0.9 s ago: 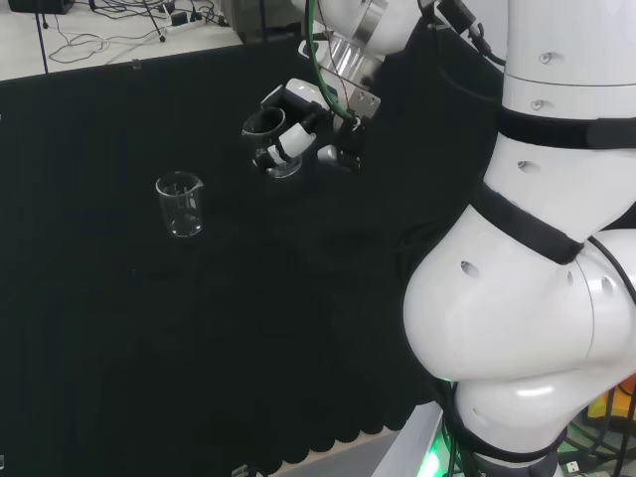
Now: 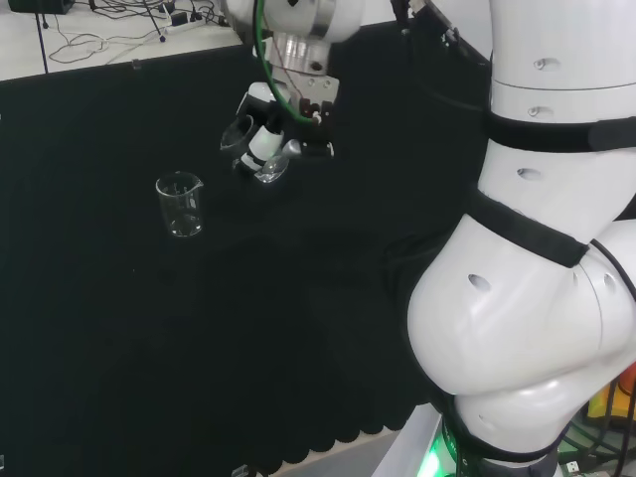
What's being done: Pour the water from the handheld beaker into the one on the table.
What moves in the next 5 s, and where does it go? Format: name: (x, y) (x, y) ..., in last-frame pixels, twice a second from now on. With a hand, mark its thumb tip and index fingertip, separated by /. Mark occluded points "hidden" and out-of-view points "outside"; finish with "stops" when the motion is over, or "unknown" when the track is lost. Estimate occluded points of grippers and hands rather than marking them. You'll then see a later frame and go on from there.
clear glass beaker: (254, 148) (238, 150) (226, 153) (223, 155) (220, 156) (219, 155) (217, 155) (213, 156) (209, 157) (205, 156) (203, 156)
white and black robot hand: (237, 169)/(240, 120) (223, 175)/(221, 124) (214, 182)/(204, 129) (213, 184)/(199, 133) (212, 185)/(195, 135) (210, 186)/(192, 136) (209, 187)/(190, 137) (206, 188)/(186, 138) (202, 189)/(181, 140) (198, 190)/(177, 140) (196, 190)/(174, 140)

